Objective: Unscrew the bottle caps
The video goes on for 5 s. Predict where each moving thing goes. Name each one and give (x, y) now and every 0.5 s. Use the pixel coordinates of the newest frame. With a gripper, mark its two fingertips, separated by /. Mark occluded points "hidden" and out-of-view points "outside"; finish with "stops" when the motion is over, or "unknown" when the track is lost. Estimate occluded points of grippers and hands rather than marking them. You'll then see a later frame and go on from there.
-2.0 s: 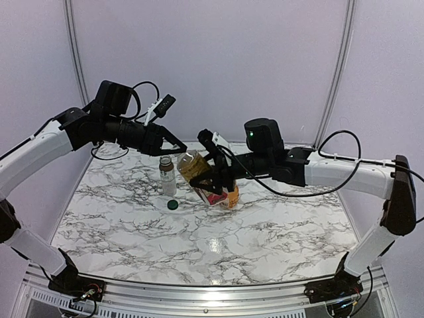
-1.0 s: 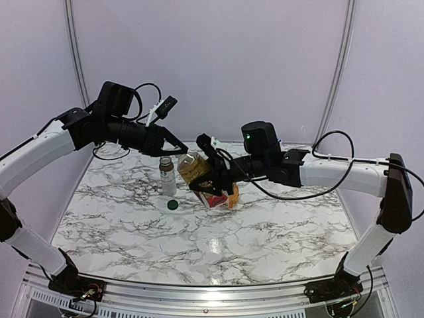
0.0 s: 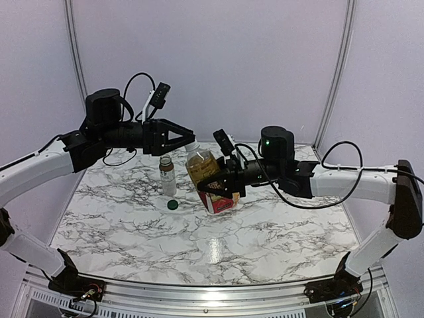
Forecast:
tea bottle with gold and red label: (209, 181) (209, 181) (210, 179) (214, 173) (215, 172) (215, 177) (214, 182) (214, 182) (214, 180) (215, 176) (215, 174)
robot's left gripper: (192, 135)/(193, 139) (200, 137)/(200, 140) (201, 137)/(201, 138) (199, 132)/(203, 131) (196, 135)/(202, 132) (182, 135)/(197, 128) (189, 133)/(192, 138) (201, 140)/(199, 145) (204, 141)/(203, 144) (198, 136)/(202, 135) (196, 138)/(202, 135)
robot's right gripper: (199, 186)/(198, 176) (199, 185)/(198, 175) (201, 185)/(201, 175) (202, 175)/(207, 166) (205, 174)/(212, 163) (206, 183)/(210, 172) (206, 189)/(204, 178) (205, 189)/(201, 180) (206, 187)/(202, 178) (204, 178)/(206, 168) (205, 176)/(209, 167)

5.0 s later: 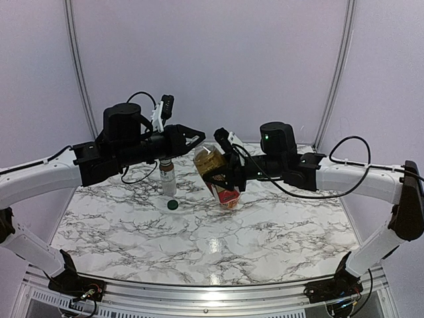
tea bottle with gold and red label: (215, 174) (216, 177) (217, 179) (217, 182) (217, 182) (216, 181) (215, 176) (213, 172) (214, 177) (215, 184) (217, 186)
white bottle cap: (198, 140) (199, 142) (199, 144) (199, 145) (199, 145) (198, 145) (196, 142) (195, 140) (195, 148) (195, 153) (199, 151)
robot's left gripper: (196, 138)/(202, 135) (190, 134)/(204, 132) (192, 134)/(196, 141) (204, 141)/(203, 146) (205, 139)/(203, 143) (205, 138)/(204, 141) (198, 136)/(202, 135) (193, 135)/(198, 132) (186, 131)/(200, 128) (191, 134)/(194, 144) (202, 144)/(200, 153)
robot's right gripper: (205, 176)/(209, 167) (207, 180)/(209, 170) (208, 188)/(205, 178) (210, 189)/(205, 178) (210, 191)/(204, 181) (209, 189)/(204, 179) (205, 179)/(208, 169) (204, 175)/(209, 164) (204, 183)/(207, 172) (207, 193)/(205, 182) (210, 194)/(204, 184)

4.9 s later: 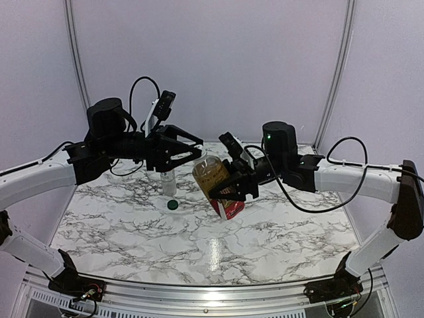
tea bottle with gold and red label: (217, 186) (216, 187) (214, 178) (213, 173) (213, 174) (214, 180) (216, 185) (217, 187) (216, 188) (215, 183) (213, 177)
white bottle cap: (199, 151) (197, 151) (197, 142) (195, 138) (196, 141) (197, 146) (198, 151) (199, 152) (198, 152) (197, 148) (195, 142)
robot's left gripper: (201, 143)/(199, 153) (203, 145)/(202, 151) (201, 137)/(202, 140) (194, 133)/(199, 131) (188, 134)/(197, 130) (178, 124)/(191, 123) (194, 136)/(195, 149) (205, 142)/(204, 150) (206, 143)/(205, 149) (205, 143)/(206, 147) (196, 133)/(201, 132)
robot's right gripper: (210, 194)/(204, 184) (209, 194)/(203, 184) (205, 185)/(203, 175) (203, 174)/(207, 164) (203, 174)/(209, 164) (206, 184)/(207, 173) (209, 193)/(204, 182) (210, 195)/(204, 185) (210, 195)/(203, 186) (208, 194)/(203, 184) (204, 178)/(207, 168)

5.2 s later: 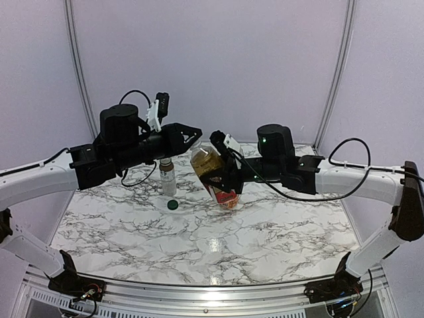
tea bottle with gold and red label: (213, 174) (213, 174) (215, 181) (215, 187) (215, 188) (215, 187) (214, 181) (215, 175) (216, 177) (217, 183) (217, 187)
white bottle cap: (195, 140) (194, 142) (196, 147) (197, 153) (197, 154) (197, 153) (196, 146) (197, 141) (199, 144) (199, 150) (200, 152)
robot's left gripper: (193, 134)/(198, 132) (184, 130)/(198, 126) (190, 130)/(196, 139) (202, 145)/(200, 155) (203, 144)/(200, 152) (203, 145)/(201, 150) (201, 138)/(203, 140) (196, 136)/(201, 134) (196, 137)/(208, 133) (194, 139)/(202, 144) (204, 147)/(203, 157)
robot's right gripper: (202, 177)/(207, 167) (203, 179)/(207, 168) (206, 188)/(204, 177) (208, 195)/(203, 184) (207, 196)/(202, 186) (207, 196)/(202, 185) (205, 185)/(204, 175) (205, 178)/(210, 167) (206, 179)/(209, 168) (208, 189)/(206, 177) (210, 195)/(205, 184)

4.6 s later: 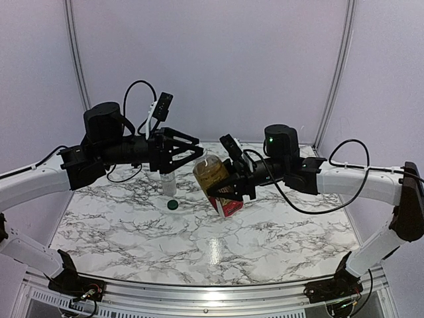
tea bottle with gold and red label: (217, 185) (217, 187) (217, 188) (217, 182) (216, 174) (217, 174) (217, 180) (218, 188) (219, 190) (218, 189) (217, 177)
white bottle cap: (199, 152) (200, 152) (200, 152) (200, 146) (199, 138) (200, 141) (200, 148) (200, 154) (201, 155) (200, 154) (201, 142)
robot's left gripper: (197, 142)/(201, 151) (206, 149)/(204, 158) (205, 147)/(204, 153) (204, 143)/(204, 147) (199, 133)/(204, 132) (195, 133)/(205, 129) (193, 129)/(205, 132) (201, 137)/(200, 149) (207, 148)/(205, 157) (207, 148)/(205, 153) (204, 135)/(207, 137)
robot's right gripper: (209, 192)/(206, 181) (210, 195)/(205, 184) (211, 195)/(205, 185) (208, 191)/(204, 181) (205, 174)/(209, 164) (206, 177)/(211, 166) (208, 185)/(209, 174) (211, 197)/(206, 187) (212, 198)/(206, 187) (211, 198)/(205, 188) (206, 182)/(207, 171)

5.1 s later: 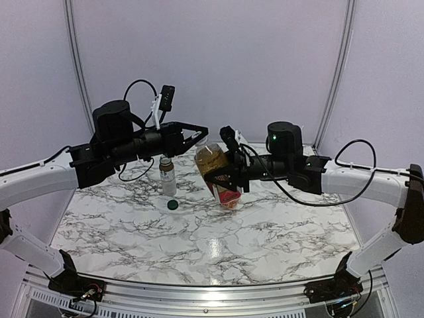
tea bottle with gold and red label: (217, 173) (217, 173) (218, 177) (218, 180) (218, 181) (218, 180) (217, 175) (218, 174) (219, 175) (219, 183) (220, 190)
white bottle cap: (201, 137) (200, 137) (201, 143) (202, 145) (202, 145) (202, 145) (201, 141) (202, 142) (203, 142) (202, 150) (203, 157)
robot's left gripper: (203, 132)/(207, 132) (199, 132)/(206, 130) (199, 133)/(211, 131) (200, 133)/(208, 139) (207, 141)/(208, 148) (205, 138)/(207, 140) (199, 137)/(203, 135) (199, 138)/(206, 134) (199, 137)/(211, 132) (194, 126)/(203, 131) (208, 140)/(204, 154)
robot's right gripper: (206, 176)/(209, 165) (206, 175)/(210, 164) (207, 181)/(210, 170) (208, 186)/(208, 174) (210, 189)/(207, 177) (209, 185)/(208, 174) (206, 179)/(212, 168) (208, 178)/(215, 166) (209, 179)/(214, 167) (211, 187)/(212, 175) (212, 199)/(208, 188)

